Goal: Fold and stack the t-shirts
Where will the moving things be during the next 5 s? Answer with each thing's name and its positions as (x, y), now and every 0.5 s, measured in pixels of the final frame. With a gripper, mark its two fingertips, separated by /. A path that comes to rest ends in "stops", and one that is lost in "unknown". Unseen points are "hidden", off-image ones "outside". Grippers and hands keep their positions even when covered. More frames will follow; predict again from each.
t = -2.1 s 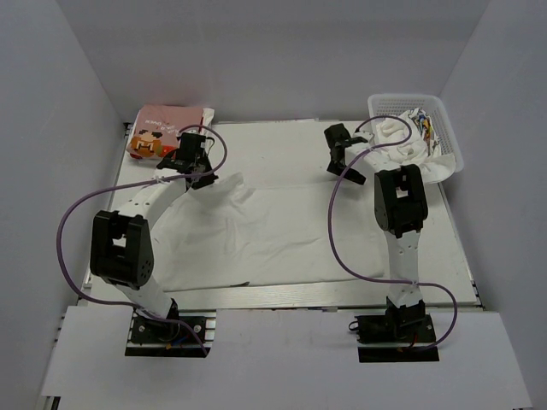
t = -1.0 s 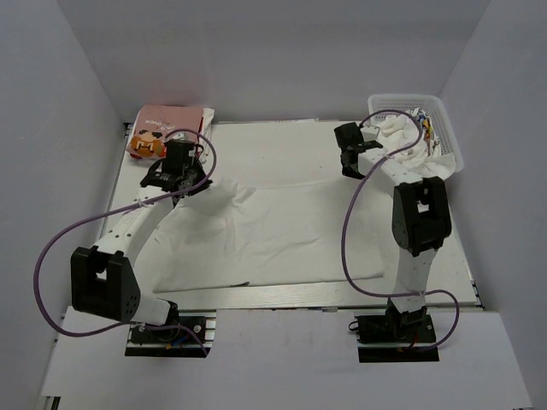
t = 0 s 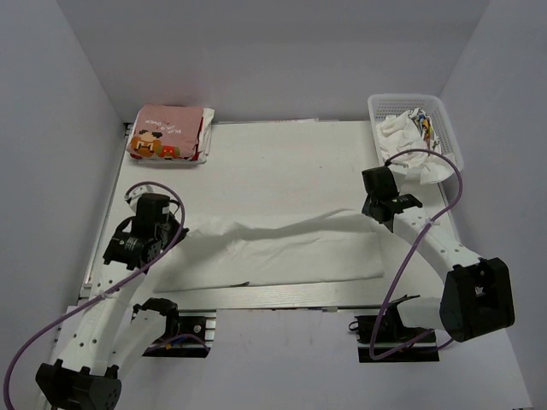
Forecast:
white t-shirt with black print: (268, 248) (268, 249) (268, 249) (268, 249) (267, 248) (267, 248) (267, 248) (267, 242) (268, 223) (269, 207) (268, 206)
robot's left gripper: (184, 230)/(184, 230) (173, 266)/(197, 247) (185, 239)/(208, 222) (184, 234)/(203, 217) (183, 231)/(202, 215) (183, 229)/(201, 214) (193, 223)/(213, 206) (205, 228)/(224, 212) (260, 141)/(276, 132) (270, 137)/(283, 128) (269, 125)/(284, 116)
robot's right gripper: (375, 209)/(375, 209) (369, 222)/(389, 231) (302, 204)/(326, 201) (226, 246)/(237, 226) (203, 258)/(209, 235) (253, 275)/(264, 251) (307, 222)/(334, 221) (328, 222)/(352, 229) (278, 261)/(303, 256) (269, 297)/(289, 281) (270, 292)/(290, 274)

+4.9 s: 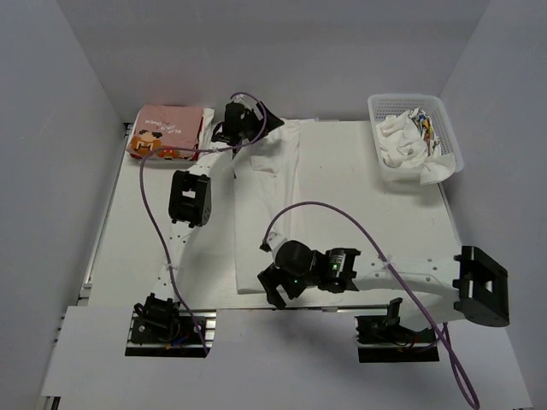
white t-shirt with black print: (268, 206) (268, 206) (268, 206) (268, 206) (268, 206) (267, 186) (268, 176) stops
robot's left gripper: (268, 132)/(283, 123) (241, 148)/(261, 142) (228, 266)/(248, 258) (235, 289)/(250, 284) (242, 281)/(242, 281) (250, 242)/(250, 242) (247, 197)/(247, 197) (245, 183)/(245, 183) (236, 173)/(246, 169) (223, 190)/(246, 181) (225, 230)/(245, 222)
robot's right gripper: (268, 299)/(287, 280) (289, 267)/(315, 260) (299, 278)/(325, 276) (295, 284)/(319, 281) (303, 283)/(305, 283) (295, 245)/(295, 245) (294, 197)/(294, 197) (290, 178)/(291, 178) (278, 175)/(302, 175) (283, 184)/(306, 183) (291, 221)/(314, 222)

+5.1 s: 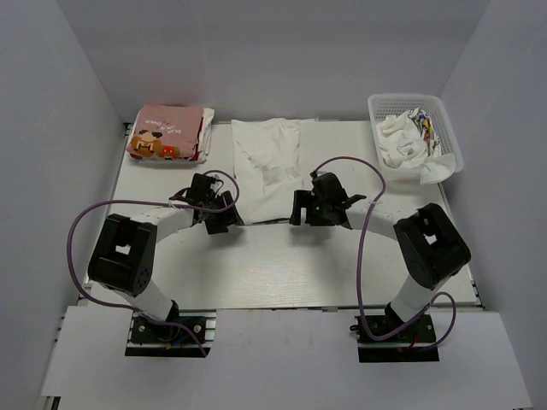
white t-shirt with black print: (268, 172) (268, 172) (269, 173) (269, 174) (269, 178) (265, 195) (268, 200) (267, 198) (265, 194) stops
robot's left gripper: (229, 230)/(244, 223) (244, 225)/(244, 225) (240, 224)/(240, 224) (229, 226)/(242, 221) (243, 232)/(243, 232) (240, 224)/(240, 224) (236, 198)/(236, 198) (232, 175)/(232, 175) (224, 167)/(244, 155) (230, 174)/(251, 166) (238, 177)/(258, 171)
robot's right gripper: (291, 221)/(313, 222) (295, 220)/(305, 221) (299, 216)/(299, 216) (297, 217)/(297, 217) (298, 219)/(298, 219) (302, 223)/(302, 223) (296, 195)/(296, 195) (298, 181)/(298, 181) (286, 161)/(303, 166) (284, 168)/(304, 168) (282, 190)/(298, 191)

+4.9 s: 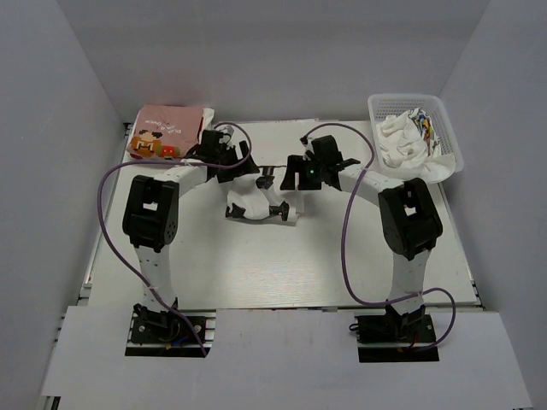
white t-shirt with black print: (265, 193) (265, 193) (263, 194) (258, 198) (256, 199) (256, 199) (255, 199) (254, 198) (256, 200) (262, 203) (262, 203)
robot's left gripper: (239, 178)/(259, 171) (222, 171)/(245, 163) (245, 211)/(263, 202) (231, 213)/(252, 204) (223, 178)/(246, 169) (217, 194)/(240, 185) (220, 204)/(242, 195) (222, 202)/(244, 193) (223, 202)/(245, 192) (221, 197)/(244, 189) (226, 175)/(245, 169)
robot's right gripper: (281, 188)/(298, 188) (278, 199)/(299, 197) (266, 209)/(284, 208) (292, 212)/(313, 213) (281, 193)/(301, 192) (266, 206)/(287, 206) (268, 206)/(275, 206) (264, 197)/(264, 197) (272, 203)/(272, 203) (277, 206)/(290, 207) (289, 186)/(304, 187)

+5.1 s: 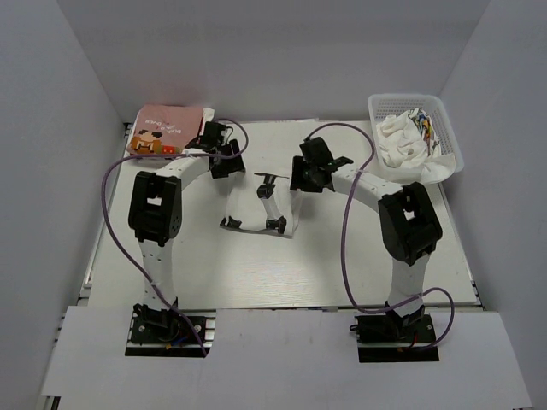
robot's left gripper: (229, 176)/(245, 171) (244, 176)/(244, 176) (244, 176)/(244, 176) (244, 177)/(244, 177) (244, 177)/(244, 177) (225, 165)/(248, 157) (255, 195)/(274, 188) (245, 187)/(266, 182) (231, 192)/(255, 189) (245, 196)/(254, 196) (253, 188)/(253, 188)
robot's right gripper: (292, 188)/(305, 189) (297, 186)/(297, 186) (281, 190)/(299, 190) (259, 191)/(277, 190) (274, 202)/(289, 203) (275, 189)/(293, 183) (272, 222)/(288, 219) (275, 220)/(291, 216) (289, 205)/(309, 199) (297, 212)/(318, 207) (302, 211)/(325, 207)

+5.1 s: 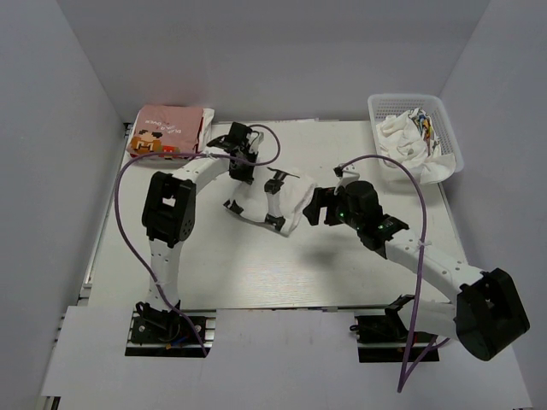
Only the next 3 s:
white t-shirt with black print: (270, 200) (239, 177) (195, 139) (178, 126) (166, 127) (163, 130) (162, 130)
robot's left gripper: (249, 182)/(249, 182) (221, 152)/(222, 153) (184, 113)/(184, 113) (162, 98)/(163, 98) (141, 104)/(141, 104) (124, 118)/(149, 117) (143, 113)/(170, 104)
robot's right gripper: (304, 210)/(327, 206) (307, 202)/(331, 199) (305, 190)/(330, 187) (303, 186)/(328, 182) (297, 180)/(322, 177) (292, 179)/(317, 175) (304, 186)/(329, 183)

